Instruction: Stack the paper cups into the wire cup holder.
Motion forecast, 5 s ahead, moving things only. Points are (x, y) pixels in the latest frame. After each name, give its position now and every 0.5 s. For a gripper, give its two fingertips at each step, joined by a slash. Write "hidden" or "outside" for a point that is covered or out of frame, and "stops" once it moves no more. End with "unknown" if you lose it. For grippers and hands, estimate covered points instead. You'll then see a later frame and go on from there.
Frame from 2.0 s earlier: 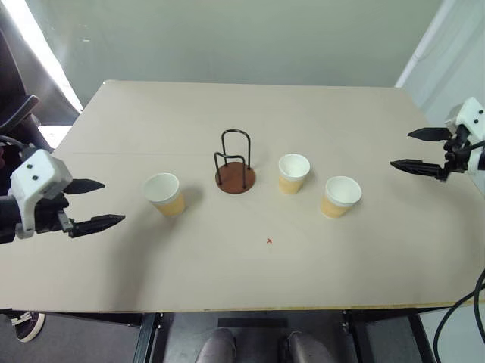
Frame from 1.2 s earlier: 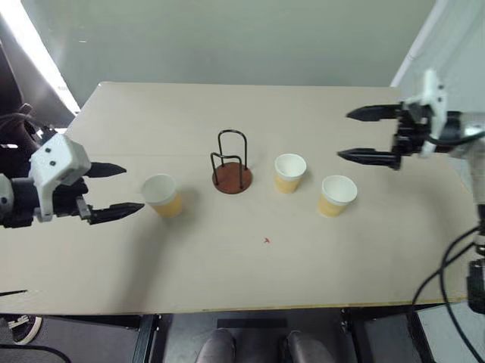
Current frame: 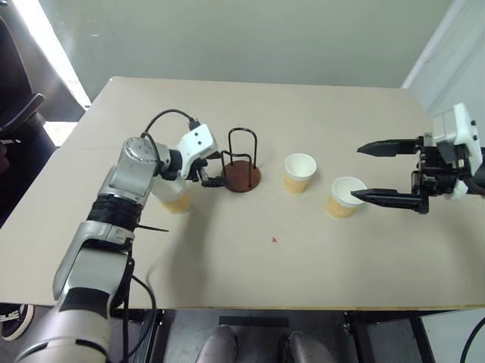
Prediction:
wire cup holder with wooden base: (240, 164) (243, 166) (271, 223) (278, 228) (276, 234) (273, 235) (272, 236) (271, 236) (270, 236) (265, 237) (262, 237)
yellow and white paper cup: (347, 197) (347, 197) (347, 197) (347, 197) (347, 197) (344, 196) (342, 196) (342, 192) (332, 177) (280, 184) (278, 199)
yellow and white paper cup: (299, 173) (301, 173) (301, 173) (301, 173) (301, 173) (297, 174) (296, 173) (295, 173) (293, 172) hidden (286, 172)
yellow and white paper cup: (171, 192) (174, 192) (174, 191) (175, 192) (175, 192) (171, 193) (169, 194) (168, 195) (164, 195) (161, 197) (158, 197)
left gripper: (223, 155)/(230, 181) (231, 166)/(233, 172) (255, 222)/(255, 228) (266, 231)/(267, 236) (252, 241)/(257, 258) (228, 217)/(239, 251) (189, 176)/(201, 216) (185, 171)/(197, 214) (185, 178)/(196, 220) (188, 200)/(192, 244) (186, 206)/(189, 252)
right gripper: (356, 150)/(350, 193) (362, 149)/(353, 191) (361, 150)/(352, 192) (352, 178)/(353, 222) (347, 176)/(348, 220) (342, 182)/(344, 222) (337, 192)/(341, 225) (338, 191)/(333, 213) (341, 177)/(327, 192) (293, 181)/(278, 203) (290, 195)/(277, 219)

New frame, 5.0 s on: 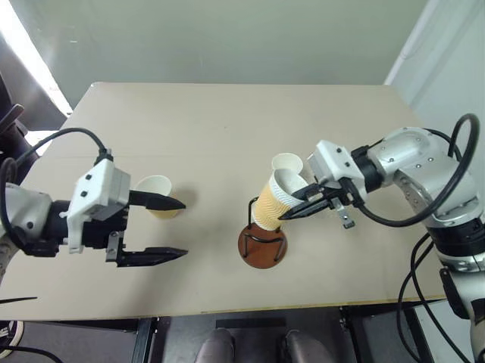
yellow and white paper cup: (278, 199) (262, 228) (262, 228) (262, 228) (261, 229) (257, 229) (257, 230) (258, 231) (261, 231) stops
yellow and white paper cup: (286, 172) (285, 172) (285, 172) (288, 166) (287, 166) (275, 187) (270, 197) (260, 224) stops
yellow and white paper cup: (158, 197) (156, 197) (156, 197) (156, 197) (155, 198) (153, 199) (153, 199) (153, 199) (153, 199) (152, 198) (174, 187)
left gripper: (186, 206)/(189, 252) (186, 204)/(189, 250) (183, 194)/(190, 239) (184, 181)/(194, 224) (189, 186)/(195, 230) (191, 196)/(195, 241) (189, 197)/(193, 241) (185, 195)/(189, 240) (138, 180)/(150, 212) (152, 197)/(159, 216) (176, 194)/(181, 201)
right gripper: (290, 195)/(277, 219) (280, 146)/(284, 178) (282, 164)/(286, 190) (284, 165)/(283, 178) (292, 164)/(285, 178) (289, 184)/(280, 203) (282, 195)/(273, 213) (262, 192)/(284, 237) (307, 124)/(314, 165) (328, 119)/(330, 159) (341, 126)/(343, 170)

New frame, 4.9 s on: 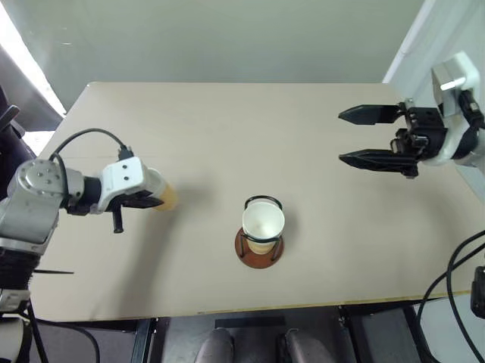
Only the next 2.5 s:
yellow and white paper cup: (155, 190) (249, 174) (257, 190) (263, 206) (268, 218) (266, 219)
left gripper: (160, 197)/(164, 203) (239, 181)/(247, 195) (247, 195)/(252, 211) (256, 205)/(253, 224) (257, 192)/(232, 231) (184, 178)/(181, 222)
right gripper: (338, 116)/(338, 157) (353, 169)/(362, 222) (353, 165)/(359, 218) (352, 162)/(356, 214) (353, 160)/(357, 211) (357, 154)/(361, 197)

